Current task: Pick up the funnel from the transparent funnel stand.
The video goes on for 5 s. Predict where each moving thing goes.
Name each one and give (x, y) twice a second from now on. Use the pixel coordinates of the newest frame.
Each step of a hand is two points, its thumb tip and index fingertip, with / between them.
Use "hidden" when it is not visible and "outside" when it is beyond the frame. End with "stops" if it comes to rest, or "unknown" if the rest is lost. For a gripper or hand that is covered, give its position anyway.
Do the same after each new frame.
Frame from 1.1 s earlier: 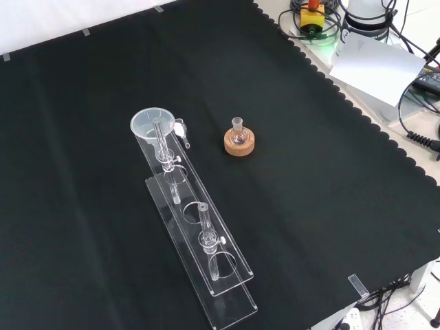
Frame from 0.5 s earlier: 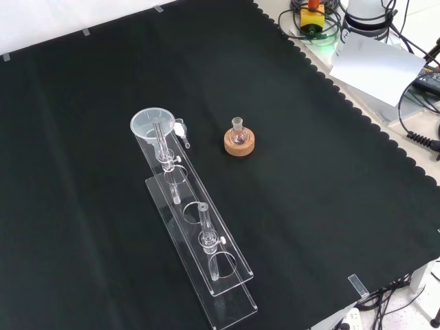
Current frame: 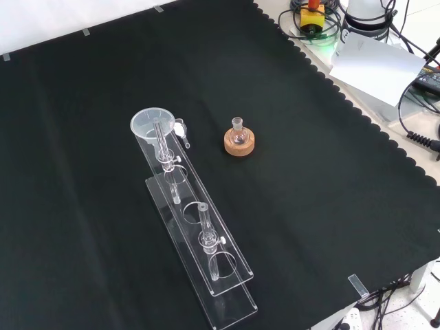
white five-fingered robot hand: outside outside outside (168, 30)/(124, 30) (170, 69)/(122, 67) (177, 88)/(118, 86) (184, 107)/(115, 105) (189, 118)/(115, 118) (193, 123)/(116, 126) (189, 128)/(117, 134) (185, 129)/(115, 135)

